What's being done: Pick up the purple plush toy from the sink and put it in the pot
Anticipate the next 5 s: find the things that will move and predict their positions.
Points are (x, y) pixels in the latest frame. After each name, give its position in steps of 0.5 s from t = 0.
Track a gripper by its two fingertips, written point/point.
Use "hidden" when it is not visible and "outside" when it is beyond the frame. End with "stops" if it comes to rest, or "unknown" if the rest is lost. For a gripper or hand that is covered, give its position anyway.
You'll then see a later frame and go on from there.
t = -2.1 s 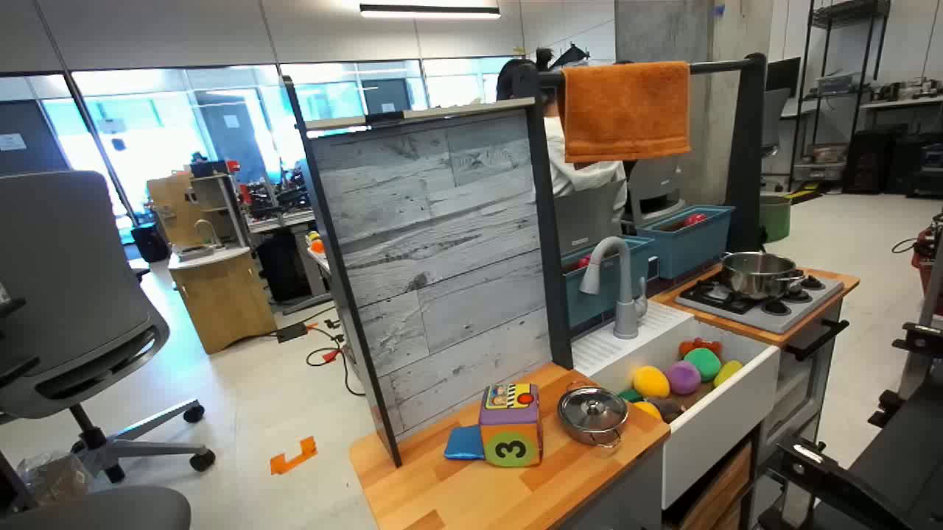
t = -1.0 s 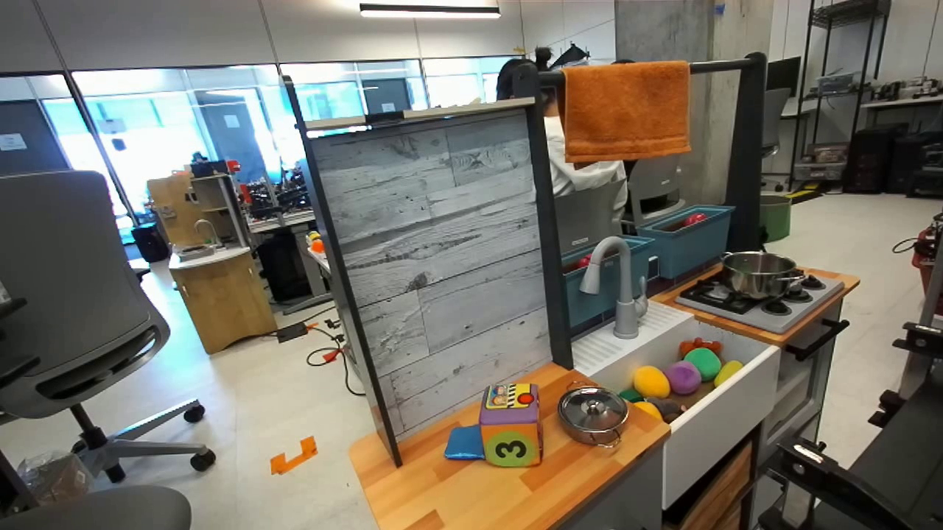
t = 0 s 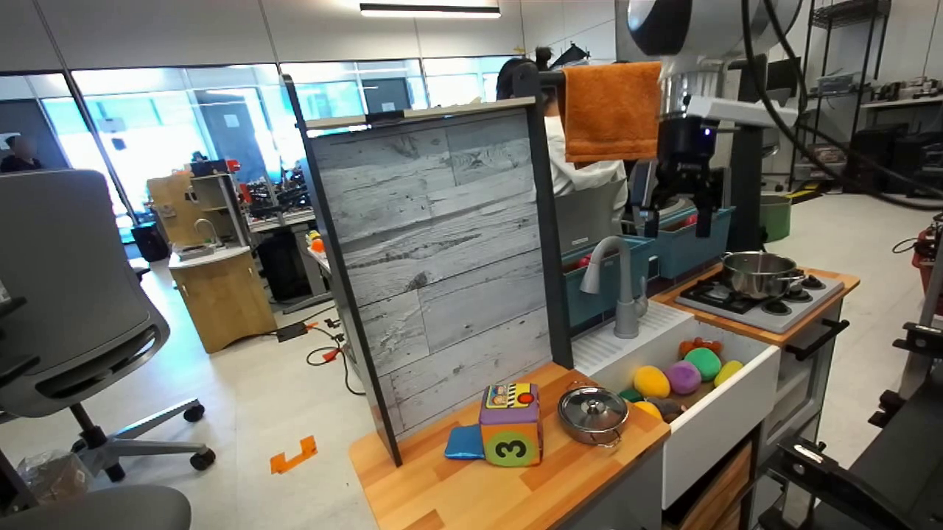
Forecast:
gripper: (702, 239)/(654, 240) (727, 309)/(672, 311) (701, 342)/(648, 335) (709, 381)/(657, 372) (716, 371)/(668, 360) (714, 367)/(669, 356) (710, 371)/(666, 359) (689, 375)/(666, 367) (703, 405)/(702, 405) (722, 387)/(702, 382) (736, 371)/(694, 362)

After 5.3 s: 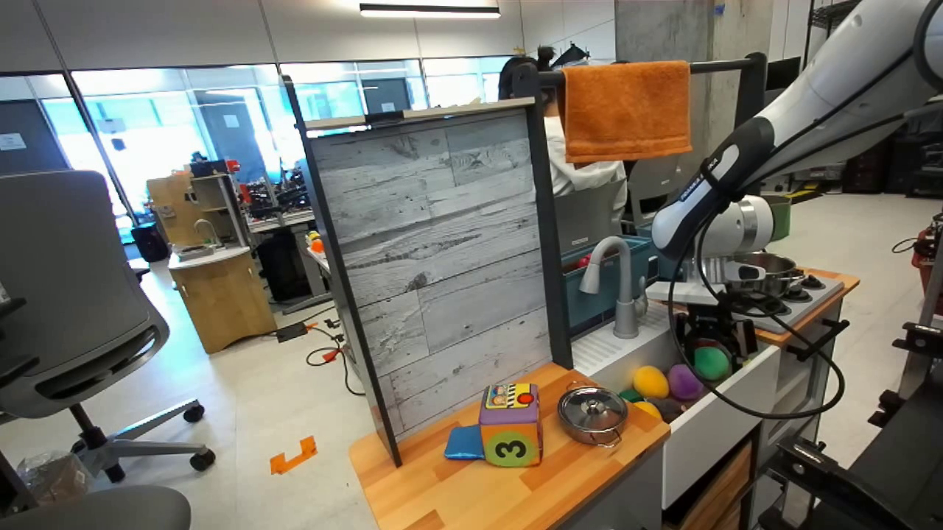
purple plush toy: (685, 381) (682, 383) (683, 384) (695, 375) (707, 365) (702, 316) (713, 270) (742, 249) (763, 243) stops
gripper: (738, 376)/(694, 366) (715, 382)/(674, 370) (709, 384)/(672, 371) (693, 381)/(678, 376) (714, 361)/(710, 361) (703, 309)/(699, 308) (718, 262)/(715, 261) (743, 229)/(738, 229) (778, 244)/(773, 244) (774, 243)/(771, 242) (759, 232)/(756, 231)

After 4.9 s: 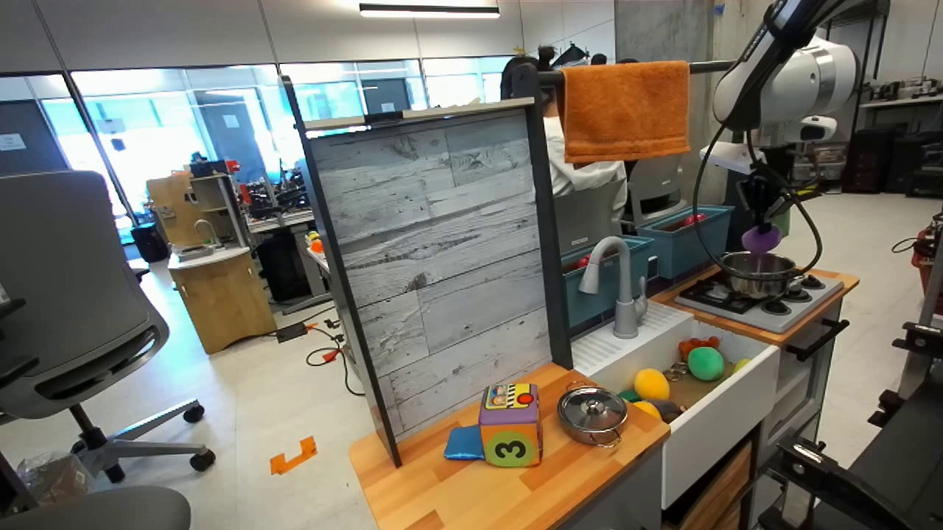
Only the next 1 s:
purple plush toy: (760, 239) (756, 257) (753, 268)
gripper: (765, 232)/(762, 231) (746, 250)/(735, 243) (733, 260)/(712, 245)

